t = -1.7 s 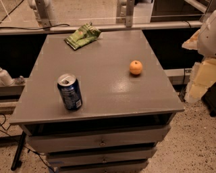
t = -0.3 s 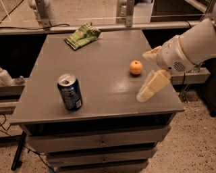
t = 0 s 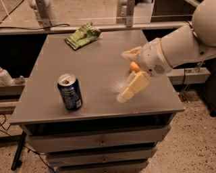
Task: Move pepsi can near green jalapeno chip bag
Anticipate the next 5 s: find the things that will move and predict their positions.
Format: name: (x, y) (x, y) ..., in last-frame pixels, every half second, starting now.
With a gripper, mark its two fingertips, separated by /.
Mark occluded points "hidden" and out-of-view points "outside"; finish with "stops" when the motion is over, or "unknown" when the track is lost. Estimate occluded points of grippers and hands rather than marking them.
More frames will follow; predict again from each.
blue pepsi can: (70, 92) (70, 92) (70, 92) (70, 92) (73, 89) (78, 85) (83, 81) (93, 53) (95, 46) (91, 32) (89, 24)
robot gripper with yellow fingers: (120, 99)/(123, 54) (90, 103)/(93, 56) (73, 106)/(77, 59) (62, 108)/(68, 64) (61, 103)/(68, 65) (64, 96)/(73, 65) (67, 88)/(78, 64) (77, 56)/(91, 35) (80, 49)/(93, 29) (77, 35)/(89, 16) (77, 26)/(87, 9)

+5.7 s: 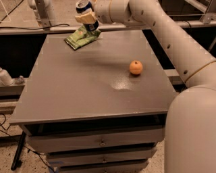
blue pepsi can: (87, 16) (86, 22) (85, 26) (86, 30) (88, 34) (89, 37) stops
robot gripper with yellow fingers: (76, 18)/(86, 3) (75, 24)/(84, 10) (75, 28)/(84, 15) (76, 30)/(85, 19) (77, 34)/(87, 24) (79, 36)/(88, 27) (80, 36)/(89, 28) (78, 40)/(89, 26) (78, 42)/(95, 23) (86, 39)/(105, 15) (104, 31)/(118, 1)

